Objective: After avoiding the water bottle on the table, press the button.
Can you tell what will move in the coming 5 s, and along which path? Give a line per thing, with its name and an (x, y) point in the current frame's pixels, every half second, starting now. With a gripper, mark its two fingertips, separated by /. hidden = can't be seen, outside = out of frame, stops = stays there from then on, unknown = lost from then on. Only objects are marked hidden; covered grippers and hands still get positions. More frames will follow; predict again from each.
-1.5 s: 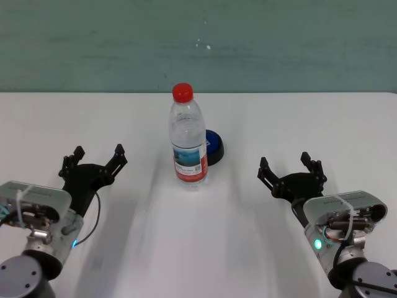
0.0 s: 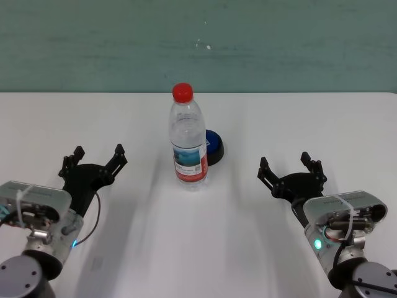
robot's left gripper: (72, 136)/(113, 143) (72, 136)/(113, 143) (71, 137)/(112, 143) (68, 141)/(109, 148) (67, 145)/(109, 154) (67, 147)/(110, 158) (71, 148)/(114, 160) (79, 150)/(122, 163) (91, 151)/(133, 166) (101, 150)/(143, 165) (108, 148)/(150, 164)

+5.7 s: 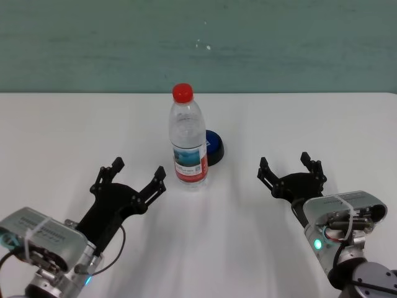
robot's left gripper: (114, 146)/(155, 162) (115, 146)/(156, 162) (117, 147)/(158, 164) (119, 148)/(159, 165) (119, 149)/(160, 165) (117, 149)/(158, 165) (111, 149)/(153, 165) (103, 150)/(145, 165) (96, 149)/(139, 164) (94, 146)/(137, 161) (91, 142)/(133, 156)

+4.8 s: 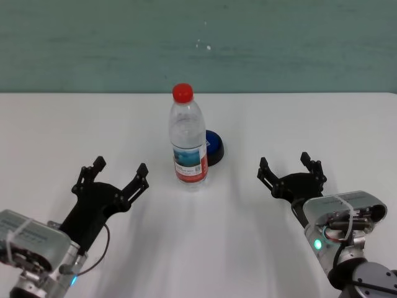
robot's left gripper: (93, 144)/(135, 158) (89, 138)/(130, 152) (85, 130)/(126, 144) (85, 122)/(125, 136) (92, 113)/(132, 129) (99, 106)/(138, 123) (103, 103)/(142, 121) (107, 103)/(145, 121) stops

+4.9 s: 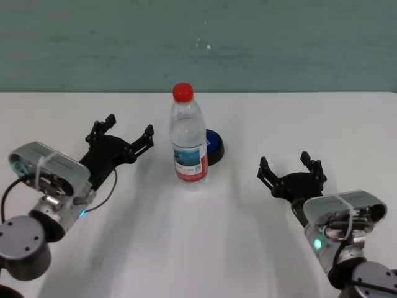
robot's left gripper: (108, 103)/(145, 121) (106, 104)/(142, 122) (106, 104)/(142, 121) (111, 101)/(146, 120) (117, 98)/(151, 117) (122, 97)/(156, 116) (126, 96)/(160, 116) (124, 96)/(158, 116) (109, 97)/(143, 115) (90, 101)/(127, 117) (77, 106)/(116, 121)

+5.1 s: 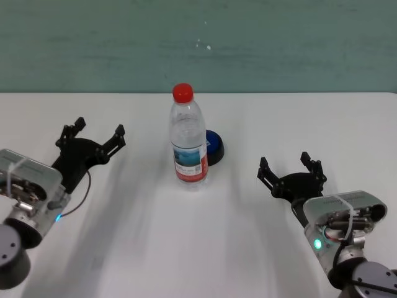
robot's left gripper: (76, 107)/(115, 122) (72, 118)/(113, 132) (80, 129)/(121, 144) (96, 139)/(136, 155) (106, 144)/(145, 161) stops
robot's right gripper: (256, 157)/(294, 153) (256, 157)/(294, 153) (256, 157)/(294, 153) (256, 157)/(294, 153) (256, 157)/(294, 153) (253, 155)/(291, 151) (251, 147)/(287, 143) (250, 140)/(285, 136) (246, 133)/(281, 127) (239, 124)/(273, 117) (230, 119)/(263, 110)

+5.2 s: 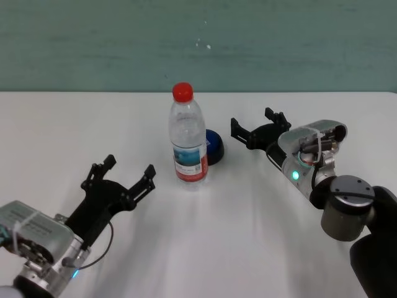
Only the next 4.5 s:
robot's right gripper: (227, 118)/(259, 109) (220, 116)/(251, 106) (213, 116)/(244, 106) (208, 120)/(238, 110) (207, 125)/(236, 116) (208, 125)/(237, 116) (218, 118)/(248, 110) (232, 114)/(265, 106) (237, 120)/(273, 111) (236, 135)/(274, 127)

